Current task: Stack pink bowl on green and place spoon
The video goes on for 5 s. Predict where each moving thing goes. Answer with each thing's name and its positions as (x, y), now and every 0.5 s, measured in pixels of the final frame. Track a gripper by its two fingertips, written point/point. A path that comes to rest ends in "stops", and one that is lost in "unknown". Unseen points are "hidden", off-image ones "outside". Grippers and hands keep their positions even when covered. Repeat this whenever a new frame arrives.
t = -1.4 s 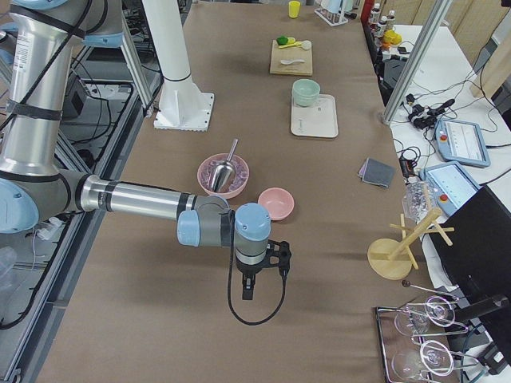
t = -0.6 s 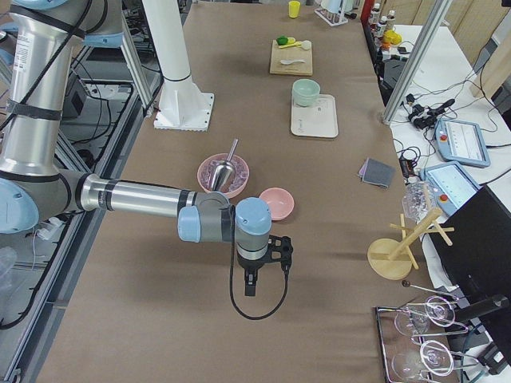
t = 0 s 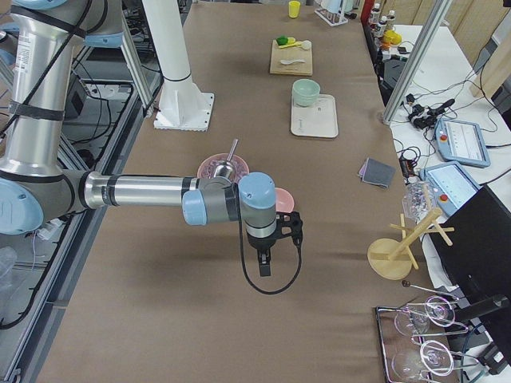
small pink bowl: (276, 203) (276, 203) (276, 203) (276, 203) (276, 203) (276, 203) (276, 203) (281, 196) (294, 176) (306, 155) (310, 125)
robot's left gripper: outside outside outside outside/(307, 1) stops
robot's right gripper: (269, 241)/(272, 268) (277, 231)/(284, 257) (273, 219)/(280, 244) (281, 212)/(289, 235) (283, 204)/(289, 225) (281, 209)/(285, 230) (279, 212)/(283, 228) (282, 216)/(282, 217) (287, 207)/(287, 207) (306, 170)/(306, 171) (315, 128)/(315, 129)

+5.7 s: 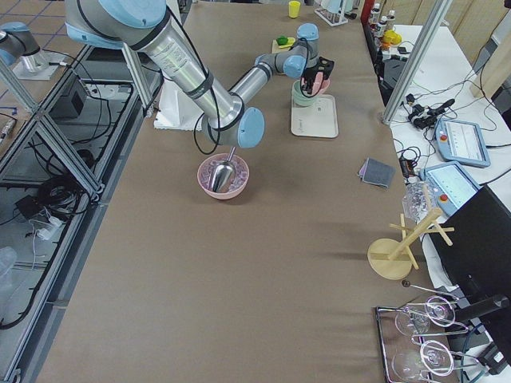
small pink bowl: (315, 84) (312, 84) (309, 85) stops
robot's left gripper: outside/(305, 5) outside/(305, 6) outside/(304, 6) outside/(303, 6) outside/(303, 6) outside/(303, 6) outside/(304, 6) (309, 8)/(304, 14) (304, 24)/(303, 29) (297, 44)/(299, 50) (296, 54)/(298, 60)
robot's right gripper: (309, 92)/(308, 92) (305, 91)/(305, 92) (303, 94)/(303, 94) (301, 95)/(301, 96) (300, 96)/(300, 96) (300, 95)/(300, 97) (304, 90)/(299, 100) (314, 106)/(308, 119) (328, 129)/(327, 145) (333, 164)/(336, 184) (325, 205)/(328, 229)

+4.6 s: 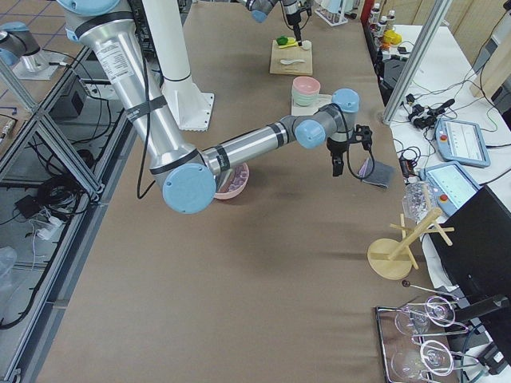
white spoon: (291, 61) (291, 61) (291, 61) (291, 61) (295, 62) (303, 65) (307, 73) (309, 80) (305, 83) (306, 85) (309, 86)
robot's left gripper: (297, 46)/(298, 52) (296, 55)/(298, 61) (295, 61)/(296, 65) (295, 63)/(295, 64) (297, 63)/(297, 65) (308, 65)/(308, 67) (318, 70)/(319, 71) (311, 81)/(313, 82) (309, 84)/(310, 86) (307, 81)/(311, 86) (312, 62)/(314, 70)
robot's right gripper: (333, 170)/(336, 191) (323, 210)/(326, 235) (315, 226)/(318, 251) (314, 228)/(317, 253) (313, 229)/(316, 255) (298, 249)/(298, 276) (288, 264)/(285, 292) (286, 266)/(284, 294) (286, 266)/(284, 294) (287, 265)/(284, 294) (285, 269)/(282, 298)

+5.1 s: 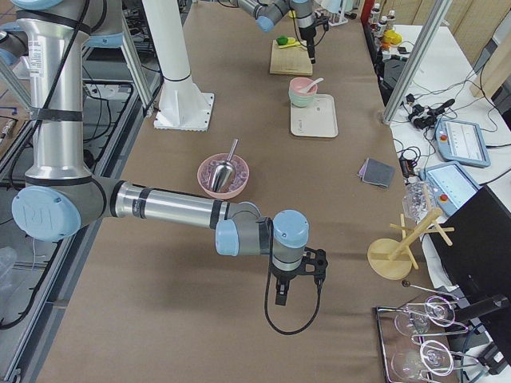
robot's left gripper: (314, 53)/(314, 62) (317, 21)/(312, 30) outside/(304, 6) (300, 1)/(296, 7) (292, 5)/(288, 10) outside/(287, 3) outside stops
robot's right gripper: (284, 271)/(281, 299) (283, 272)/(280, 301) (285, 269)/(284, 298) (283, 267)/(284, 296) (281, 264)/(281, 294) (280, 265)/(280, 294) (280, 266)/(280, 295) (280, 265)/(280, 295) (278, 267)/(278, 296) (275, 269)/(274, 298) (270, 271)/(269, 300)

